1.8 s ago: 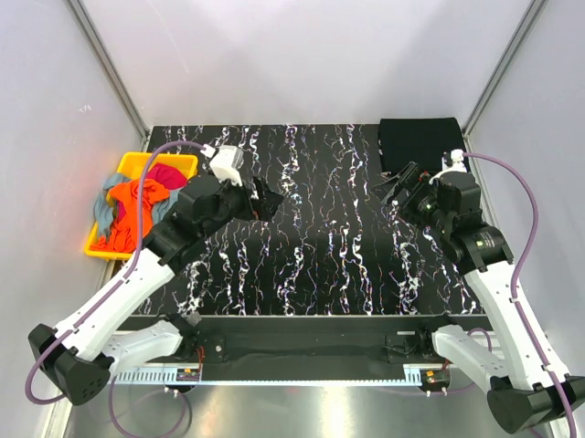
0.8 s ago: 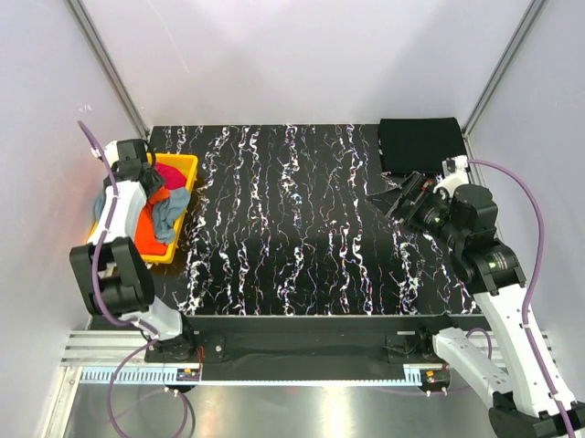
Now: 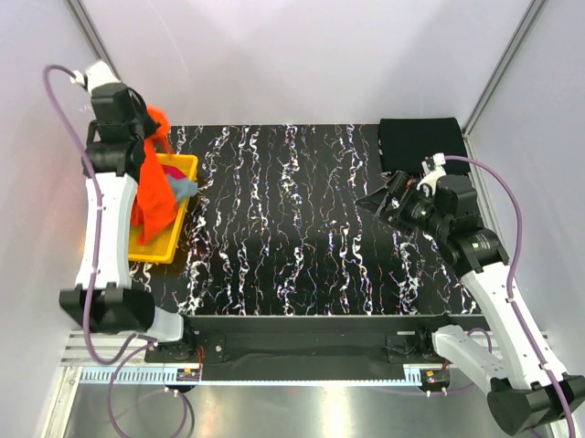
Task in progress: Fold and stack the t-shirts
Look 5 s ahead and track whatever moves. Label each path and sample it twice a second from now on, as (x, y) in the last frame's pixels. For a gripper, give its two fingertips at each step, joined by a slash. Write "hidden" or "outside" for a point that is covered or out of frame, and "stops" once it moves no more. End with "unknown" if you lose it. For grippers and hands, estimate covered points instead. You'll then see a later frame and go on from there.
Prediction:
orange t-shirt: (152, 183) (186, 157) (245, 147) (284, 228) (291, 251) (291, 251) (292, 250) (302, 240) (321, 234) (327, 229) (322, 204)
magenta t-shirt: (155, 183) (137, 198) hidden (128, 199) stops
robot's left gripper: (144, 117)/(144, 117) (165, 88)/(165, 88) (223, 66)/(223, 66) (243, 192)/(244, 191) (223, 224)/(238, 217) (230, 239)/(246, 230) (233, 230)/(248, 222) (233, 227)/(249, 221) (283, 260)/(298, 260) (300, 289)/(316, 290) (250, 193)/(250, 193)
robot's right gripper: (356, 202)/(376, 215) (356, 202)/(375, 215) (354, 201)/(374, 216) (352, 211)/(371, 226) (338, 242)/(353, 257) (333, 234)/(345, 244) (338, 228)/(338, 228) (360, 171)/(360, 171) (389, 158)/(389, 158) (402, 157)/(402, 157) (434, 146)/(434, 146)

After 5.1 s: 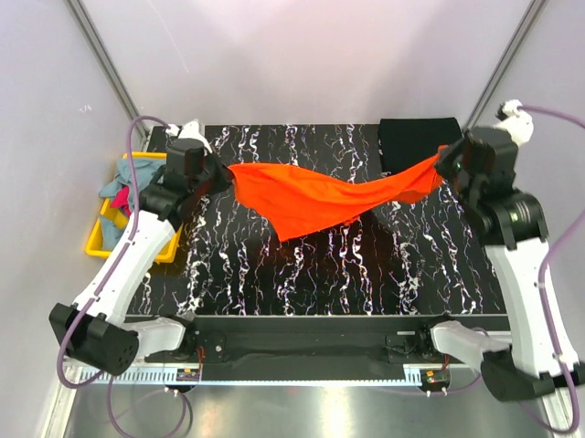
orange t-shirt: (320, 195) (325, 221) (321, 229) (318, 234) stops
robot's left gripper: (234, 176)/(234, 176) (226, 195)/(226, 195) (233, 189)/(233, 189) (240, 192)/(253, 191) (244, 258)/(249, 256) (251, 252)/(259, 248) (254, 253)/(262, 248) (256, 253)/(264, 248) (254, 254)/(260, 250) (253, 255)/(260, 250) (255, 250)/(255, 250)
robot's right gripper: (442, 150)/(442, 150) (438, 187)/(438, 187) (425, 209)/(425, 209) (414, 221)/(414, 221) (411, 218)/(411, 218) (409, 217)/(409, 217) (408, 218)/(408, 218) (406, 217)/(406, 217) stops

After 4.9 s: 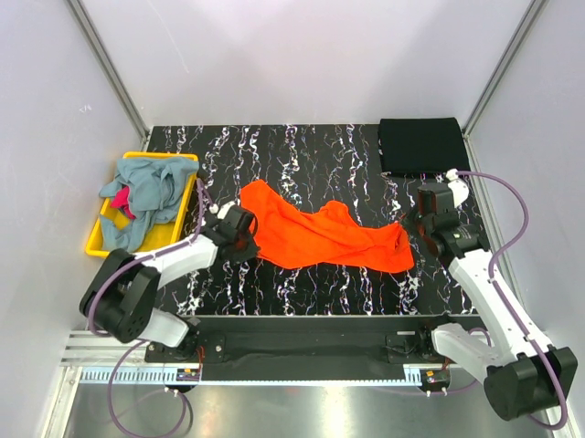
orange t-shirt: (318, 234) (318, 232) (316, 232) (307, 234) (304, 235) (306, 229) (308, 222) (310, 215) (312, 215) (323, 201) (346, 196)
robot's left gripper: (256, 252)/(256, 252) (249, 244)/(249, 244) (234, 227)/(234, 227) (215, 227)/(215, 227) (216, 228)/(216, 228) (219, 228)/(219, 228) (222, 184)/(222, 184) (201, 153)/(201, 153) (200, 146)/(200, 146) (202, 113)/(202, 113) (156, 146)/(156, 146)
robot's right gripper: (404, 217)/(404, 217) (395, 229)/(400, 232) (402, 231)/(411, 239) (397, 235)/(406, 244) (389, 238)/(397, 249) (388, 239)/(390, 242) (416, 190)/(416, 190) (472, 170)/(472, 170) (467, 157)/(467, 157) (450, 105)/(450, 105) (521, 153)/(521, 153)

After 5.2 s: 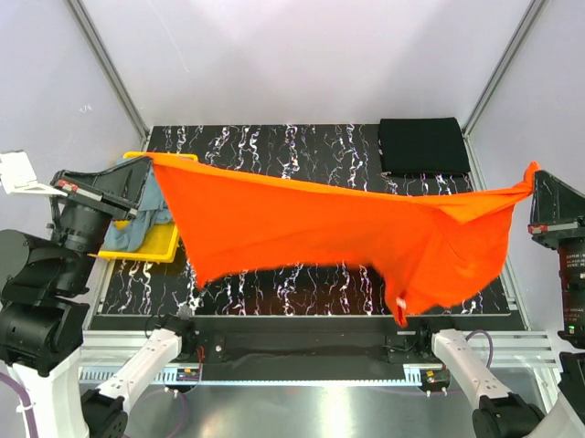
orange t-shirt: (347, 233) (314, 254) (303, 255) (301, 247) (301, 248) stops
robot's left gripper: (148, 151)/(148, 151) (201, 145)/(201, 145) (219, 178)/(219, 178) (210, 170)/(210, 170) (210, 173)/(210, 173) (209, 175)/(209, 175) (212, 177)/(212, 177) stops
robot's right gripper: (538, 164)/(538, 164) (422, 116)/(422, 116) (374, 159)/(374, 159) (373, 148)/(373, 148) (366, 158)/(366, 158) (365, 176)/(368, 178) (362, 175)/(372, 179) (357, 161)/(364, 162) (356, 171)/(364, 172) stops

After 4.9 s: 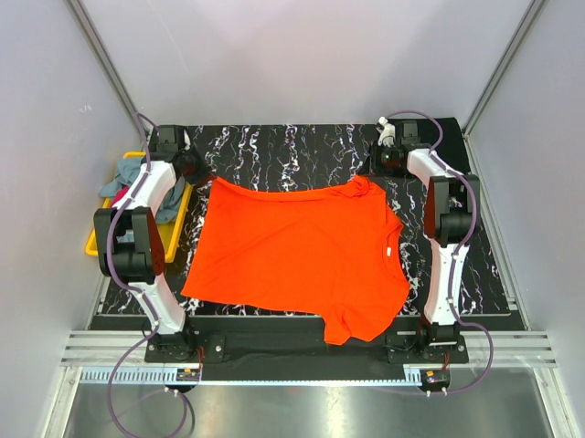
orange t-shirt: (301, 252) (301, 251) (299, 243) (297, 242) (296, 239) (299, 235) (299, 237) (299, 243) (299, 249) stops
robot's left gripper: (215, 176)/(215, 176) (215, 176)/(215, 176) (200, 171)/(200, 171) (205, 165)/(205, 165) (205, 162)/(205, 162) (204, 162)/(204, 162) (202, 168)/(202, 168) (200, 184)/(200, 184) (206, 208)/(206, 208) (199, 214)/(199, 214) (196, 218)/(199, 217)
robot's right gripper: (358, 173)/(362, 174) (367, 170)/(367, 170) (391, 147)/(391, 147) (384, 144)/(384, 144) (377, 139)/(377, 139) (371, 131)/(371, 131) (386, 149)/(386, 149) (393, 185)/(393, 185) (396, 218)/(396, 218) (397, 222)/(397, 222) (391, 234)/(395, 238)

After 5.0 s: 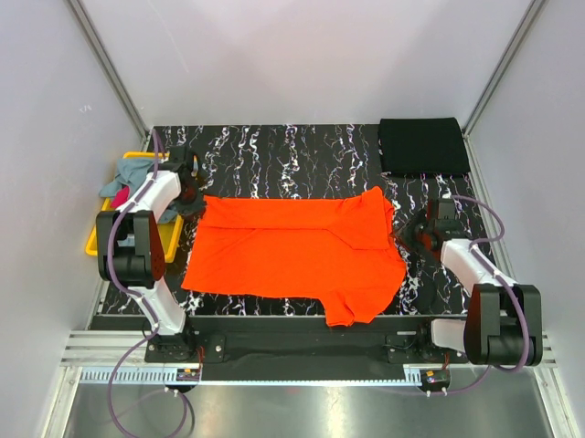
robot's left gripper: (195, 219)/(200, 217) (214, 189)/(223, 186) (221, 206)/(229, 203) (218, 207)/(226, 204) (215, 210)/(223, 207) (213, 211)/(222, 208) (238, 187)/(239, 187) (248, 206)/(248, 206) (242, 205)/(242, 205) (242, 203)/(242, 203) (244, 181)/(253, 178)
robot's right gripper: (391, 233)/(396, 239) (382, 196)/(393, 203) (375, 191)/(383, 196) (380, 199)/(380, 199) (394, 217)/(394, 217) (389, 206)/(392, 210) (392, 186)/(401, 194) (387, 195)/(393, 200) (395, 203)/(395, 203) (405, 203)/(405, 203) (411, 186)/(415, 194)

